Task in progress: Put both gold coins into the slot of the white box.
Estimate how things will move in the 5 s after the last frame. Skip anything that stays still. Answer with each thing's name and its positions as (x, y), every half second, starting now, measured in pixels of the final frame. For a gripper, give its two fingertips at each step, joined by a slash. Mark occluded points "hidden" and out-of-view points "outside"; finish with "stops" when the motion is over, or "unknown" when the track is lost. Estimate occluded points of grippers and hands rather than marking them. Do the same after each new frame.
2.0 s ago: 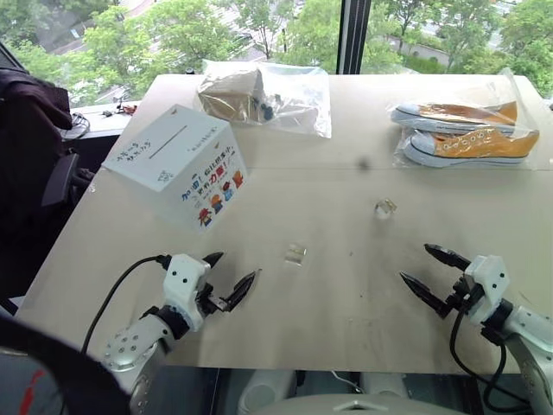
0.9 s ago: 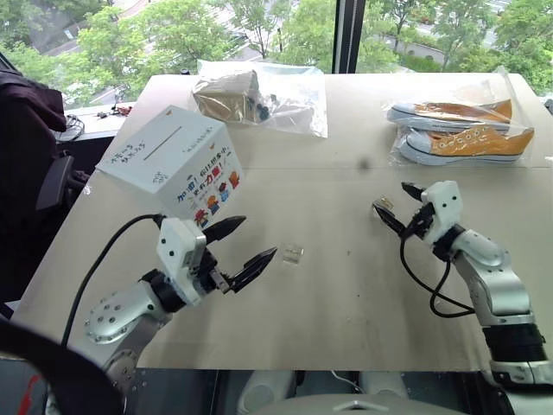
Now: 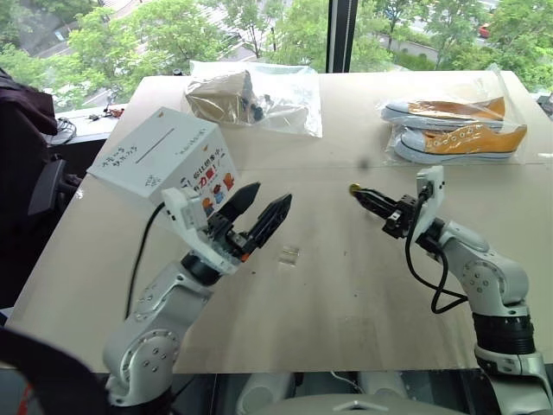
gold coin: (355, 189) (318, 213) (299, 203) (232, 162) (166, 122) (123, 137) (131, 147) (132, 148) hidden hidden hidden
gold coin: (290, 252) (289, 252) (288, 253) (286, 254) (284, 255) (283, 254) (279, 253) (279, 253) (278, 253) (276, 253) (275, 247)
left gripper: (260, 182)/(291, 194) (300, 200)/(311, 207) (292, 198)/(296, 200) (228, 156)/(232, 160) (164, 115)/(168, 119) (121, 131)/(124, 134) (129, 141)/(132, 144) (128, 142)/(137, 148) (143, 159)/(169, 179) (213, 244)/(228, 281) (214, 252)/(232, 289)
right gripper: (356, 188)/(353, 192) (319, 209)/(315, 214) (314, 202)/(309, 210) (317, 176)/(310, 194) (320, 150)/(311, 179) (314, 150)/(306, 180) (314, 149)/(304, 179) (312, 150)/(302, 181) (302, 173)/(294, 204) (282, 226)/(278, 250) (271, 235)/(271, 245)

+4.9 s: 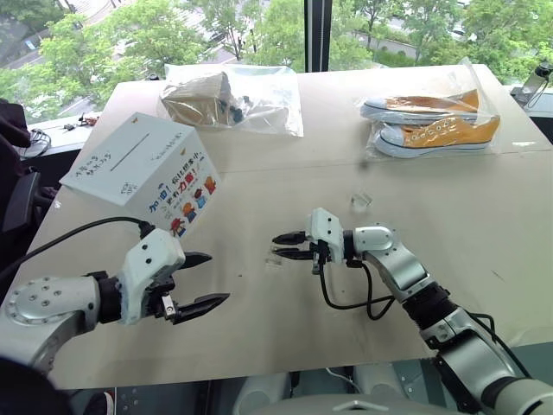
gold coin: (276, 253) (271, 223) (260, 151) (258, 148) (256, 144) (257, 136) (277, 114) (283, 102) (269, 116) (253, 127) (229, 125)
left gripper: (213, 257)/(230, 295) (220, 233)/(243, 264) (242, 156)/(255, 157) (247, 153)/(257, 155) (252, 149)/(259, 152) (253, 143)/(257, 145) (246, 135)/(250, 138) (242, 131)/(246, 134) (245, 129)/(250, 132) (244, 131)/(249, 134) (221, 127)/(226, 130)
right gripper: (271, 239)/(271, 251) (270, 218)/(268, 222) (262, 142)/(258, 147) (260, 138)/(256, 144) (258, 134)/(254, 141) (259, 126)/(255, 132) (280, 103)/(274, 109) (287, 91)/(281, 97) (272, 104)/(268, 110) (263, 114)/(259, 121) (272, 116)/(267, 126)

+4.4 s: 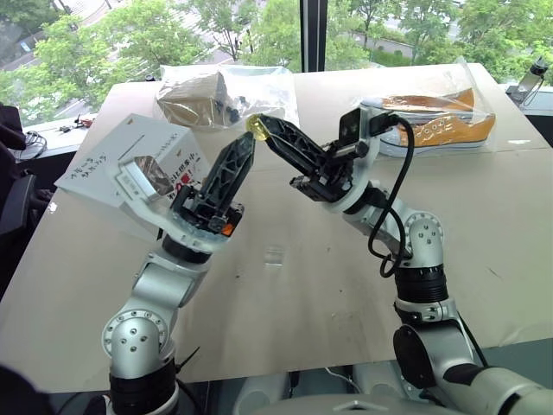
gold coin: (258, 127) (234, 125) (209, 123) (167, 122) (114, 136) (102, 153) (102, 158) (108, 157) (111, 157) hidden hidden
left gripper: (249, 131)/(254, 135) (225, 128)/(230, 131) (202, 124)/(207, 127) (162, 120)/(166, 123) (110, 133)/(113, 136) (99, 149)/(102, 152) (100, 156)/(103, 158) (109, 158)/(111, 161) (111, 156)/(115, 159) (109, 154)/(128, 160) (110, 135)/(138, 147)
right gripper: (261, 114)/(257, 120) (270, 116)/(265, 125) (279, 117)/(274, 129) (281, 123)/(274, 142) (266, 139)/(257, 170) (258, 146)/(248, 179) (253, 147)/(243, 181) stops

